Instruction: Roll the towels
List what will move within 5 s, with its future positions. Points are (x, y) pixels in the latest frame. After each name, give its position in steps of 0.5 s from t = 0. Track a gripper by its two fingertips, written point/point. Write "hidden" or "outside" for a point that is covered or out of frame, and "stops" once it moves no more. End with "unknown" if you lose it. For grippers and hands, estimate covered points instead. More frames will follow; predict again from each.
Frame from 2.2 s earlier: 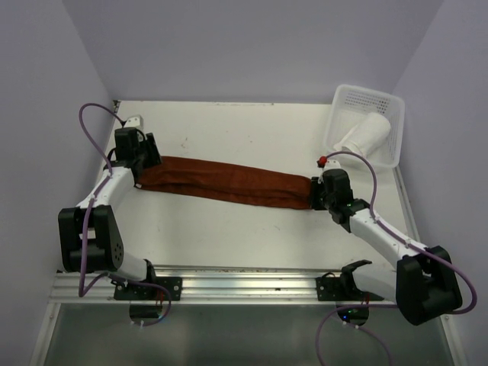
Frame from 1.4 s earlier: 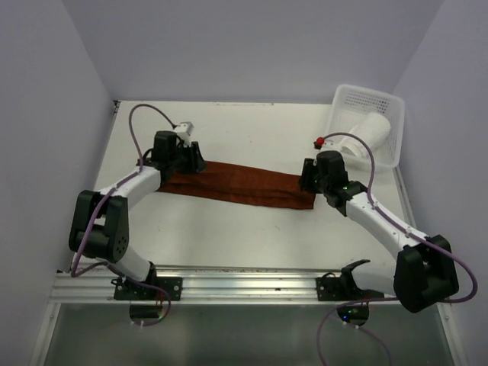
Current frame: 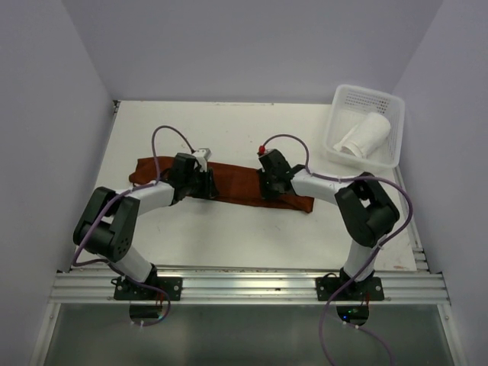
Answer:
brown towel: (223, 183) (223, 183) (223, 183) (224, 183) (235, 185) (257, 189) (261, 190) (266, 191) stops
robot's left gripper: (212, 192)/(218, 193) (208, 189)/(218, 190) (194, 158)/(218, 161) (169, 157)/(196, 162) (167, 164)/(194, 169) (170, 164)/(197, 169) (173, 164)/(200, 170) (177, 166)/(203, 173) (180, 168)/(206, 175) stops
robot's right gripper: (262, 196)/(262, 196) (268, 191)/(271, 191) (309, 196)/(320, 200) (310, 195)/(318, 198) (318, 199)/(318, 199) (348, 191)/(348, 191) (349, 185)/(349, 185) (360, 205)/(360, 205) (353, 196)/(365, 203) (351, 208)/(361, 214) (352, 209)/(353, 209)

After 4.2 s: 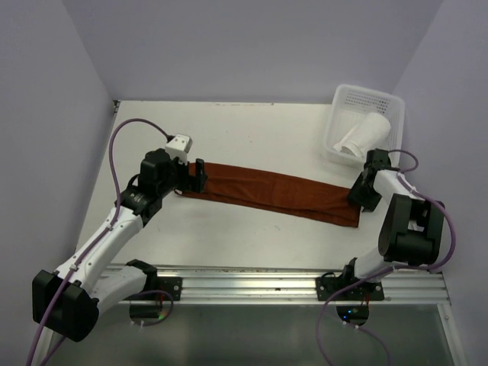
brown towel: (268, 191) (268, 191) (268, 191) (263, 191) (250, 187) (236, 184) (228, 184) (221, 183) (215, 182) (212, 181) (209, 182)
robot's left gripper: (181, 168)/(206, 176) (183, 169)/(208, 177) (183, 168)/(208, 176) (183, 168)/(208, 176) (180, 167)/(206, 174) (159, 165)/(188, 165) stops
robot's right gripper: (352, 204)/(363, 210) (352, 209)/(358, 212) (353, 209)/(353, 210) (348, 187)/(349, 187) (293, 155)/(294, 155) (234, 151)/(234, 151) (205, 159)/(206, 159) (195, 161)/(196, 162) (193, 158)/(193, 159) (184, 150)/(185, 151) (178, 158)/(180, 159)

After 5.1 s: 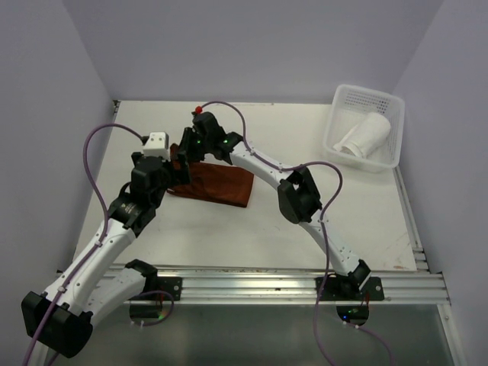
brown towel: (209, 182) (209, 183) (209, 183) (209, 183) (209, 183) (221, 193) (252, 205) (258, 206) (258, 206) (260, 205) (263, 204)
robot's left gripper: (158, 165)/(187, 164) (159, 165)/(188, 165) (160, 165)/(189, 165) (161, 165)/(190, 166) (162, 166)/(191, 166) (187, 168)/(212, 171) (269, 180)/(287, 182) (298, 181)/(315, 182) (294, 192)/(311, 193) (299, 194)/(316, 197) (301, 195)/(312, 197)
robot's right gripper: (174, 158)/(178, 159) (178, 162)/(187, 164) (232, 161)/(242, 164) (241, 190)/(252, 194) (243, 198)/(249, 200) (263, 211)/(263, 211) (297, 221)/(297, 221) (301, 222)/(301, 222) stops

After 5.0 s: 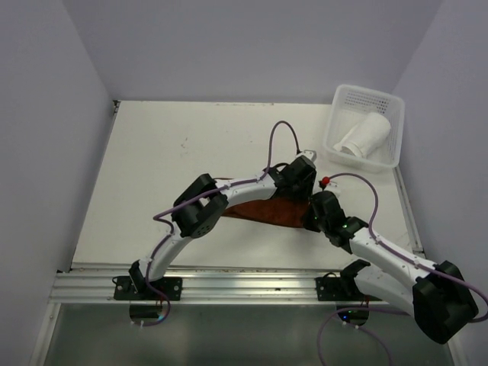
brown towel: (263, 204) (263, 204) (258, 204) (253, 203) (250, 203) (249, 203) (249, 202) (247, 202) (246, 202) (245, 203) (250, 205)
robot's left gripper: (301, 195)/(311, 197) (302, 198)/(302, 198) (298, 187)/(298, 187) (291, 181)/(291, 181) (287, 183)/(287, 183) (283, 184)/(283, 184) (281, 181)/(281, 181) (279, 180)/(279, 180) (279, 180)/(279, 180) (277, 180)/(277, 181) (261, 173)/(280, 174)
robot's right gripper: (302, 219)/(302, 219) (306, 225)/(306, 225) (305, 211)/(305, 211) (301, 209)/(301, 209) (292, 214)/(292, 214) (282, 218)/(290, 216) (288, 207)/(298, 208) (284, 203)/(293, 206) (282, 204)/(291, 207) (285, 206)/(286, 206) (289, 209)/(290, 209)

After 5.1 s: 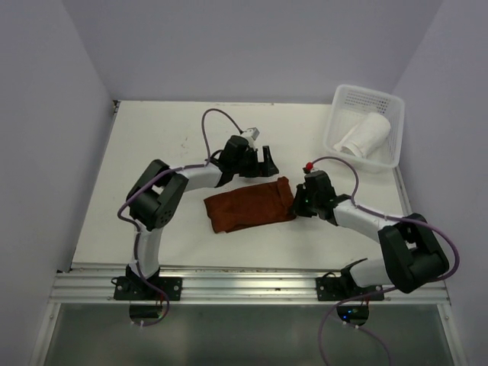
robot's left gripper: (259, 171)/(278, 171) (263, 167)/(281, 164) (281, 186)/(297, 180) (283, 181)/(300, 176) (277, 180)/(296, 177) (280, 179)/(299, 178) (281, 181)/(297, 181) (278, 180)/(297, 181) (276, 169)/(291, 170) (299, 184)/(304, 185) (298, 192)/(302, 192)
robot's right gripper: (290, 210)/(291, 210) (293, 213)/(294, 213) (298, 208)/(300, 208) (299, 208)/(300, 208) (300, 210)/(301, 209) (301, 211)/(303, 210) (303, 211)/(304, 210) (298, 212)/(299, 211) stops

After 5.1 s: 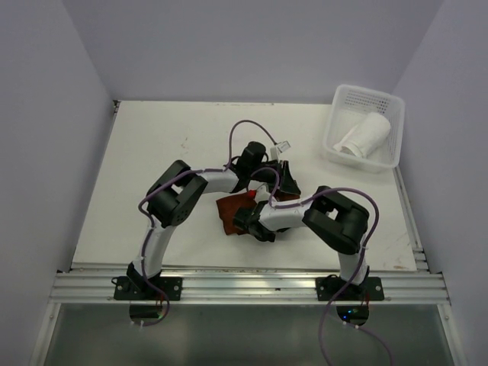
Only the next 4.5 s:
brown towel: (258, 211) (258, 211) (258, 211) (258, 211) (257, 212) (256, 212) (257, 215) (257, 216) (251, 219) (248, 219)
robot's left gripper: (297, 192)/(301, 193) (291, 196)/(296, 196) (290, 197)/(294, 198) (289, 197)/(293, 198) (288, 197)/(292, 197) (287, 196)/(291, 197) (281, 185)/(285, 185) (283, 176)/(289, 176) (283, 186)/(288, 184) (286, 189)/(290, 188)
robot's right gripper: (296, 214)/(297, 214) (294, 219)/(301, 215) (283, 221)/(299, 217) (295, 208)/(311, 212) (292, 209)/(303, 215) (293, 213)/(294, 213) (292, 213)/(293, 213) (289, 215)/(290, 215) (281, 214)/(281, 214) (279, 215)/(280, 215)

